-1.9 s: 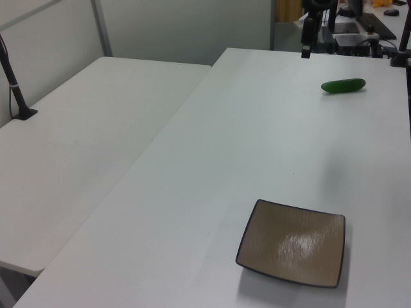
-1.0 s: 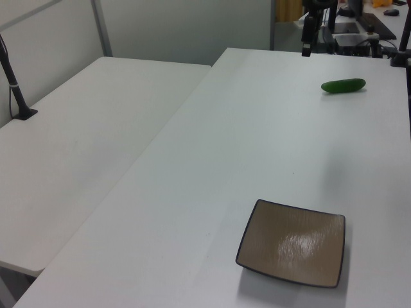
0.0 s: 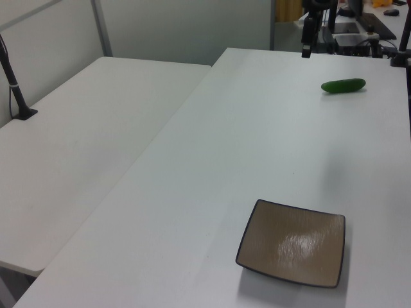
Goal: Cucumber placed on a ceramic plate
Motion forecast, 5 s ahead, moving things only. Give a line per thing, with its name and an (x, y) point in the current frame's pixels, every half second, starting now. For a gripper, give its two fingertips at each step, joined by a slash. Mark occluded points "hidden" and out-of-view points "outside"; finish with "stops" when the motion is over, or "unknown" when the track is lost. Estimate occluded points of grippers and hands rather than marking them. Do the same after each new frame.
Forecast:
green cucumber: (344, 85) (344, 85) (344, 85) (344, 85) (344, 85) (344, 85) (344, 85) (344, 85) (343, 82) (343, 70) (343, 52)
gripper: (312, 47)/(306, 59) (312, 50)/(308, 63) (323, 45)/(332, 55) (334, 34)/(339, 45) (334, 46)/(336, 58) (336, 64)/(339, 78) (340, 75)/(342, 88) (343, 81)/(346, 95) (344, 87)/(346, 93) (343, 71)/(345, 77) (344, 53)/(346, 58)

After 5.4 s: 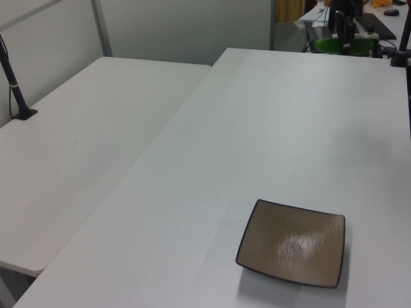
green cucumber: (344, 46) (327, 72) (318, 118) (302, 182) (295, 223) (291, 242) stops
gripper: (343, 49)/(346, 54) (325, 76)/(328, 82) (318, 120)/(319, 127) (301, 183)/(300, 193) (292, 230)/(290, 241) (291, 236)/(289, 253) (287, 217)/(282, 241) (300, 140)/(291, 160) (327, 76)/(312, 92) (327, 56)/(316, 71) (309, 54)/(305, 67)

